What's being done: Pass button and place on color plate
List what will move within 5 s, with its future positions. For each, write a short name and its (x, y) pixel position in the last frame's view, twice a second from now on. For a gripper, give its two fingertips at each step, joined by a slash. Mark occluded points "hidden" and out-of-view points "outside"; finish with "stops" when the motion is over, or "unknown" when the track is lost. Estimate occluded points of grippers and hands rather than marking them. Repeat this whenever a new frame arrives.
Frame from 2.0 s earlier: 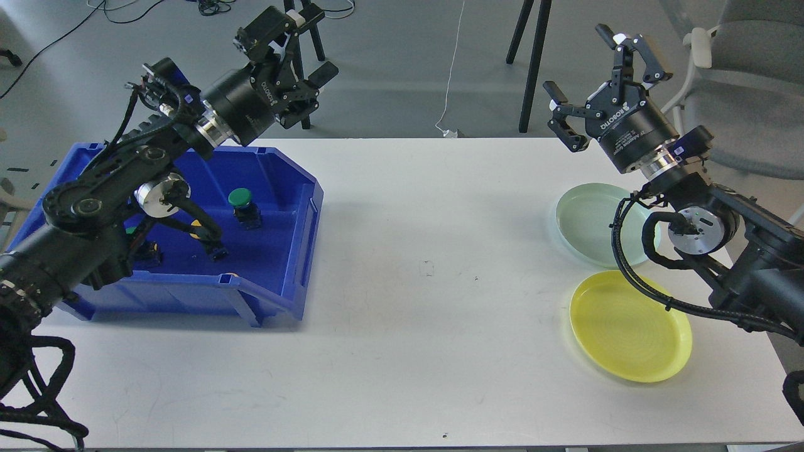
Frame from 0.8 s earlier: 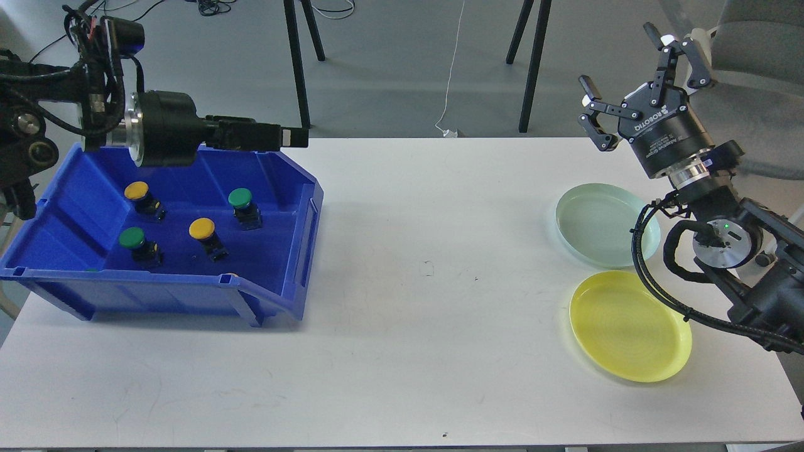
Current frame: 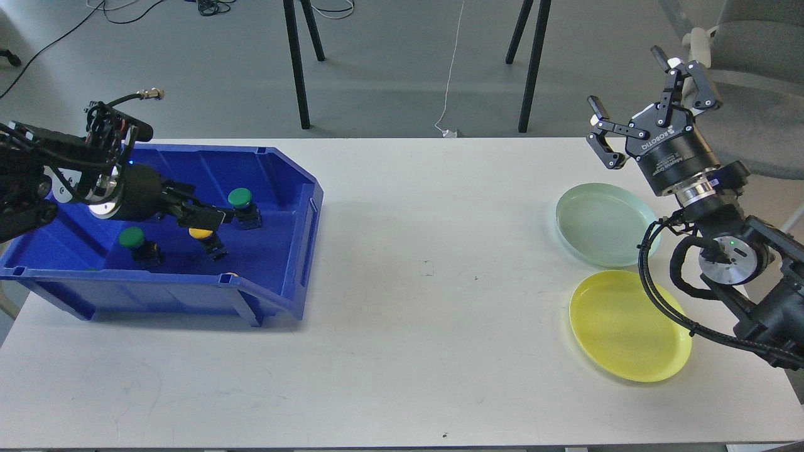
yellow push button: (207, 239) (207, 239) (209, 239) (208, 237) (209, 211) (322, 135) (401, 139) (421, 152) stops
robot's left gripper: (227, 214)/(188, 194) (224, 227)/(186, 208) (219, 235)/(184, 219) (205, 235)/(193, 229) (209, 217)/(206, 216) (287, 102)/(285, 105) (405, 147)/(404, 153) (412, 154)/(412, 160) (413, 155)/(413, 161) (412, 153)/(411, 161) (405, 140)/(403, 175)
robot's right gripper: (653, 49)/(594, 94) (653, 57)/(594, 101) (654, 61)/(596, 105) (660, 65)/(602, 107) (666, 67)/(606, 109) (630, 66)/(583, 114) (495, 124)/(478, 166) (451, 136)/(435, 178) (435, 136)/(427, 161) (428, 142)/(427, 147) (427, 144)/(426, 146)

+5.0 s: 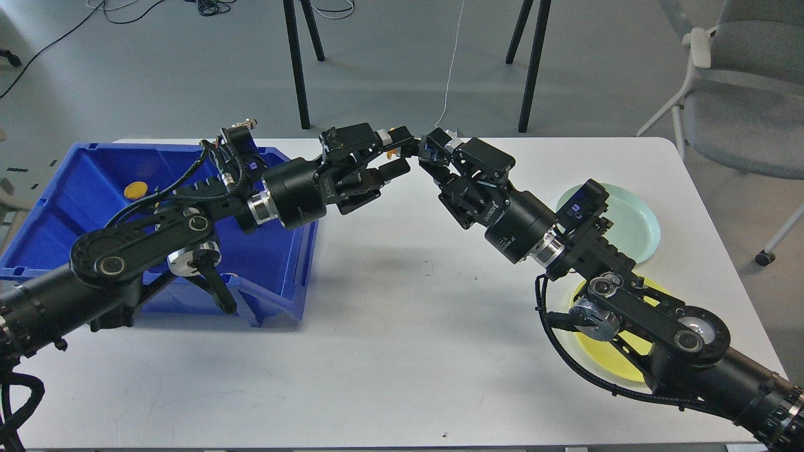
yellow push button: (418, 149) (559, 151) (667, 260) (682, 298) (680, 301) (661, 304) (648, 308) (628, 351) stops
green push button: hidden (141, 247) (141, 247) (141, 247) (141, 247) (143, 247) (144, 247) (146, 249) (175, 151) (342, 105) (389, 147)
robot's left gripper: (404, 140)/(403, 175) (289, 72)/(294, 113) (200, 187)/(165, 179) (142, 230)/(101, 217) (150, 234)/(110, 223) (150, 245)/(110, 236) (154, 241)/(123, 235) (144, 245)/(140, 244) (171, 133)/(167, 135) (332, 96)/(333, 103) (385, 150)/(386, 157)
robot's right gripper: (427, 144)/(426, 146) (571, 139)/(571, 139) (682, 258)/(682, 258) (696, 296)/(696, 298) (696, 289)/(698, 310) (695, 270)/(693, 309) (749, 177)/(702, 224) (765, 125)/(703, 175) (728, 74)/(661, 128) (525, 81)/(488, 134) (446, 110)/(414, 163)

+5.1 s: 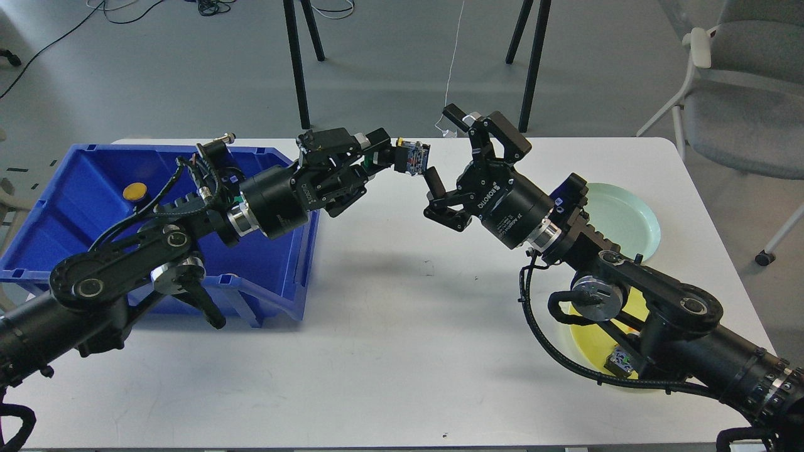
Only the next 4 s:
green push button: (400, 157) (404, 158) (406, 158) (406, 160) (425, 159) (574, 147) (649, 198) (633, 204) (612, 242)
robot's left gripper: (388, 152)/(389, 159) (391, 153)/(392, 160) (392, 154)/(393, 160) (393, 155)/(394, 163) (381, 136)/(388, 177) (377, 135)/(385, 178) (377, 135)/(385, 178) (376, 135)/(384, 178) (332, 72)/(350, 120)
robot's right gripper: (445, 110)/(413, 163) (432, 129)/(403, 181) (419, 134)/(403, 165) (402, 156)/(402, 157) (407, 155)/(407, 155) (601, 157)/(601, 158) (656, 194)/(659, 200) (637, 188)/(649, 209) (621, 128)/(619, 164)

